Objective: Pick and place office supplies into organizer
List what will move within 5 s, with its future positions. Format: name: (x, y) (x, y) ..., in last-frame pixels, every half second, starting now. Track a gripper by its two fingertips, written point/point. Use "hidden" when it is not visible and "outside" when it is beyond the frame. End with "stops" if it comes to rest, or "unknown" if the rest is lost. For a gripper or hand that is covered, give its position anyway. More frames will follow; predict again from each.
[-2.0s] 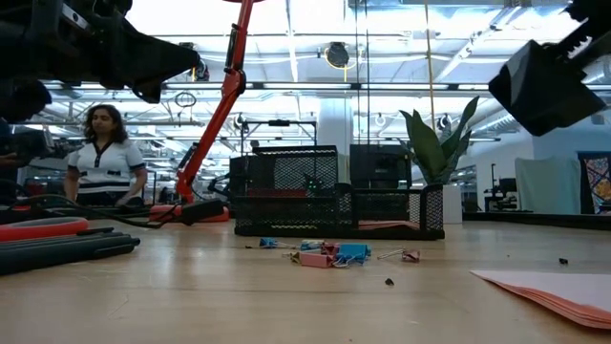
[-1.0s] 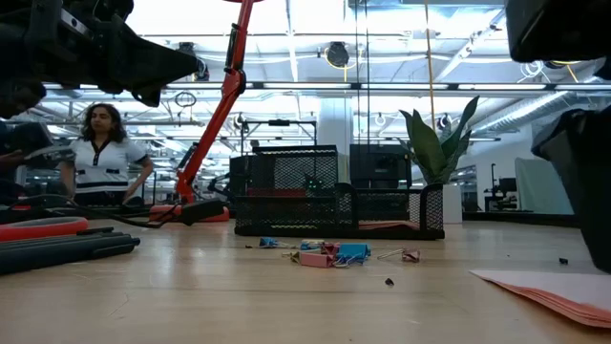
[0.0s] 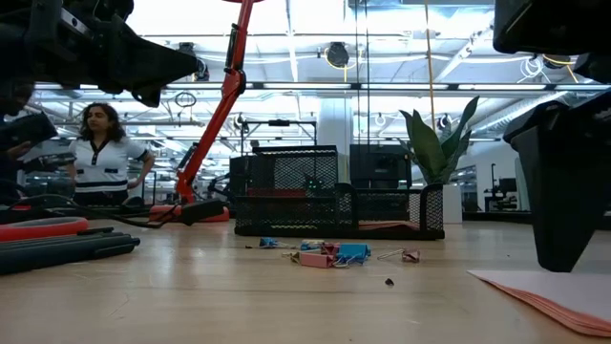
pink sticky note pad: (565, 296) (549, 278) (578, 260) (522, 180) (437, 154) (392, 163) (393, 186) (393, 203) (391, 216) stops
robot's right gripper: outside outside outside (507, 175)/(503, 175) (408, 137)/(406, 138) (380, 163)/(380, 163) (394, 195)/(393, 196) (386, 197)/(381, 200) (371, 188)/(368, 191) (386, 213)/(386, 213) (393, 261)/(393, 261)

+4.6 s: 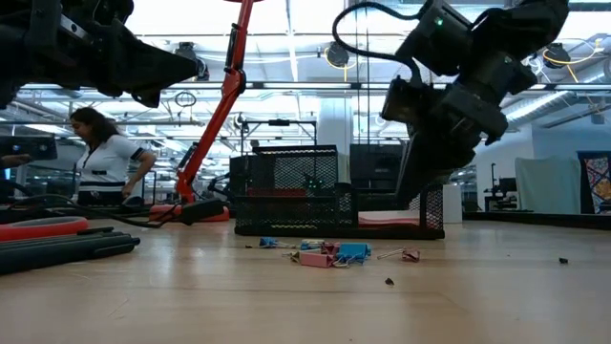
robot's left gripper: (198, 69)/(196, 67) (199, 70)/(197, 68) (199, 69)/(197, 67) (199, 71)/(197, 69) (199, 76)/(197, 74) (205, 87)/(204, 87) (212, 86)/(212, 85) (210, 92)/(210, 91) (210, 84)/(209, 83) (210, 65)/(209, 64) (176, 40)/(175, 39)
robot's right gripper: (388, 217)/(388, 217) (392, 258)/(392, 258) (367, 190)/(367, 190) (351, 93)/(351, 93) (417, 29)/(417, 29) (418, 197)/(418, 197) (398, 247)/(398, 247) (401, 210)/(401, 210) (435, 47)/(435, 47) (450, 111)/(450, 111) (450, 91)/(450, 91)

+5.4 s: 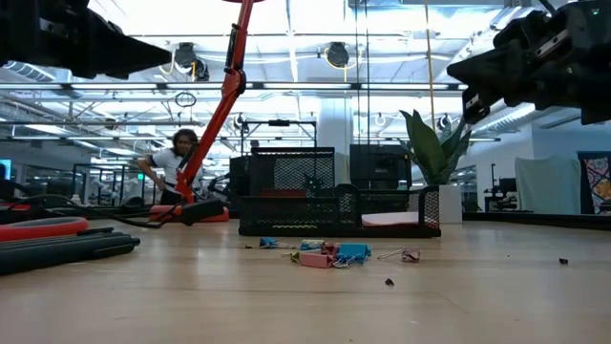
robot's left gripper: (172, 56)/(170, 55) (154, 52)/(151, 49) outside outside outside outside outside outside outside outside outside

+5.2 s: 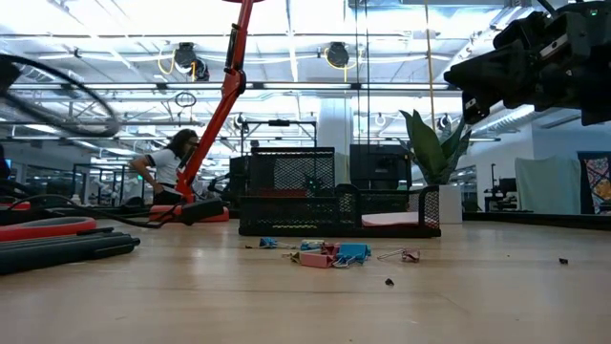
yellow pencil: hidden hidden hidden hidden hidden hidden hidden (13, 159) (140, 87) (256, 57) (310, 77)
red-handled scissors: (42, 229) (42, 229) (42, 229) (42, 229) (42, 229) (42, 229) (53, 229) stops
robot's left gripper: outside outside outside outside outside outside outside outside (157, 74)/(157, 71) (288, 16)/(289, 14) (327, 78)/(329, 77)

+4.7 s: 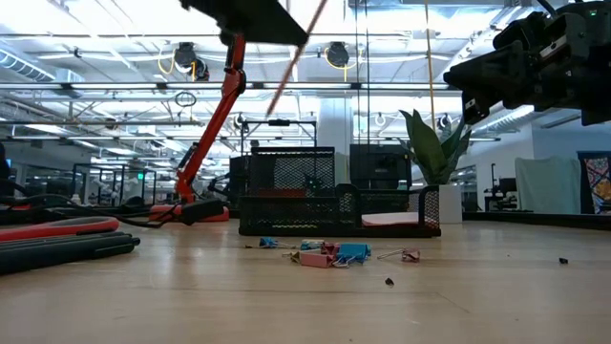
yellow pencil: (299, 52) (317, 95) (324, 127) (316, 142) (313, 153) (317, 157) (315, 165) stops
robot's left gripper: (305, 41)/(307, 40) (332, 106)/(334, 106) (325, 122)/(327, 122) (317, 133)/(319, 132) (319, 155)/(321, 155) (321, 153)/(327, 152) (321, 80)/(330, 78) (181, 60)/(172, 38) (112, 118)/(104, 109) (112, 150)/(111, 149) (103, 166)/(99, 162)
robot's right gripper: (449, 102)/(444, 106) (448, 103)/(444, 108) (448, 106)/(443, 110) (448, 106)/(443, 110) (448, 106)/(443, 110) (448, 106)/(443, 110) (448, 106)/(443, 110) (448, 110)/(444, 115) (448, 112)/(444, 116) (449, 114)/(444, 118) (450, 123)/(445, 127)

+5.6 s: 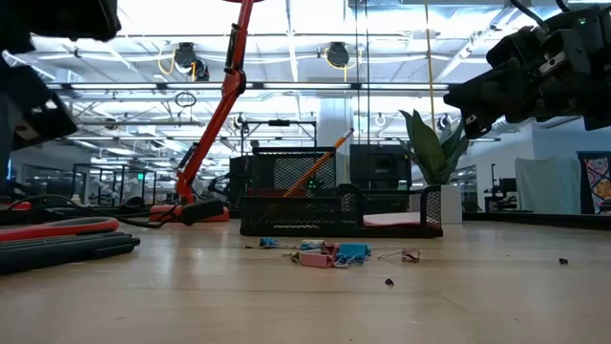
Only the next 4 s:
red-handled scissors: (57, 229) (52, 229) (46, 229) stops
robot's left gripper: outside outside outside (38, 241)/(29, 236) (33, 241)/(20, 239) (55, 237)/(25, 223) (44, 238)/(6, 222) (33, 243)/(28, 230) (18, 250)/(6, 242)

